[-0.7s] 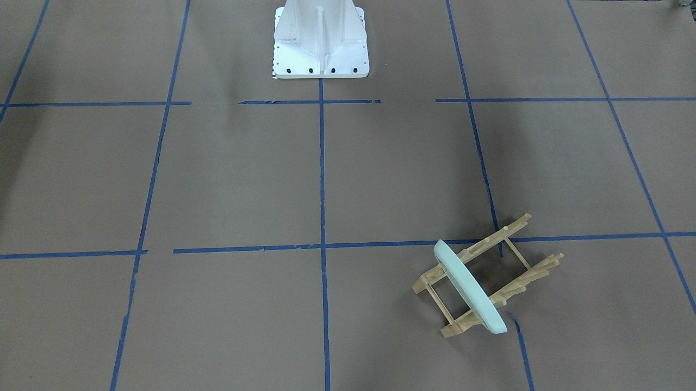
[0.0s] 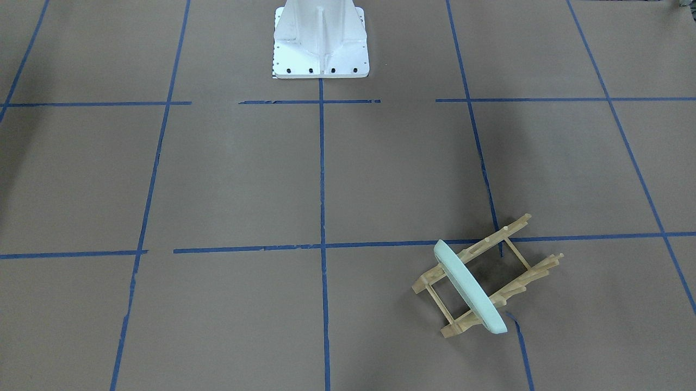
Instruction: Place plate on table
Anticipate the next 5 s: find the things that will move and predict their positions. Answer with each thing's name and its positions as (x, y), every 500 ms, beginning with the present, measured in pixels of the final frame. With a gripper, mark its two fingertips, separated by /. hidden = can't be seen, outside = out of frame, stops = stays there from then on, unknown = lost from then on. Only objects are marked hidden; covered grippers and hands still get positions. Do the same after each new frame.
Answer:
pale green plate: (469, 287) (469, 287) (469, 287) (469, 287) (469, 287) (469, 287) (468, 285) (467, 283) (464, 273) (453, 243) (435, 201)
robot's left gripper: outside outside (688, 166)/(661, 159) (602, 186)/(582, 182) (508, 230)/(497, 232) (484, 261)/(475, 263) (476, 279)/(467, 281) (468, 283)/(467, 283) (461, 257)/(461, 257) (456, 206)/(456, 206) (416, 187)/(415, 187)

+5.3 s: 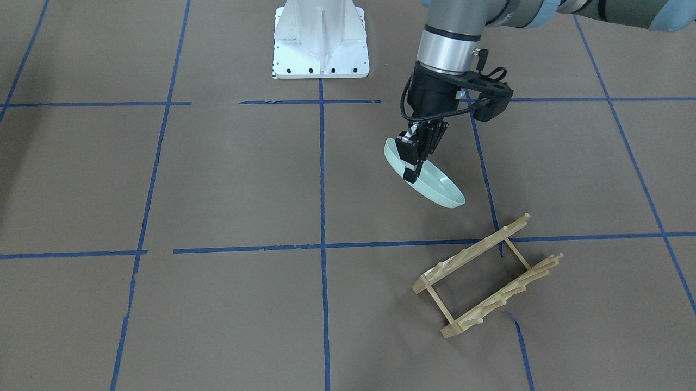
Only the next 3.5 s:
pale green plate: (424, 174) (415, 168) (407, 163) (400, 159) stops
robot's left gripper: (406, 177)/(405, 177) (387, 189)/(387, 190) (381, 183)/(378, 186) (399, 177)/(369, 200) (517, 179)/(469, 189) outside/(674, 174) outside outside

